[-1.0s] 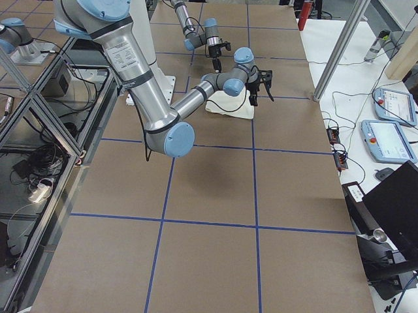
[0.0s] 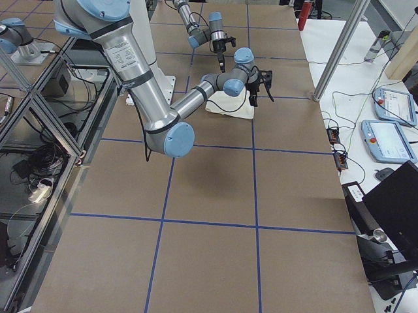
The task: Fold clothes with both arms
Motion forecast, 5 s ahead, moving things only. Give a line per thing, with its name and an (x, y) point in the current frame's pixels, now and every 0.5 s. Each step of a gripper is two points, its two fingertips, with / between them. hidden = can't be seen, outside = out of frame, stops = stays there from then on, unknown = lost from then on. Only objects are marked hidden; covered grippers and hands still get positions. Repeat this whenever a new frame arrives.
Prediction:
robot's left gripper: (224, 73)/(222, 71) (220, 79)/(219, 78) (220, 81)/(219, 81) (220, 80)/(219, 80) (227, 67)/(226, 67) (233, 40)/(230, 44) (241, 8)/(234, 15) outside outside outside outside/(220, 0)
robot's right gripper: (257, 92)/(256, 106) (257, 92)/(256, 106) (257, 93)/(256, 106) (257, 93)/(256, 107) (262, 99)/(261, 112) (269, 120)/(273, 135) (257, 167)/(264, 186) (215, 207)/(215, 231) (203, 209)/(201, 233) (204, 208)/(202, 231) (206, 199)/(204, 222)

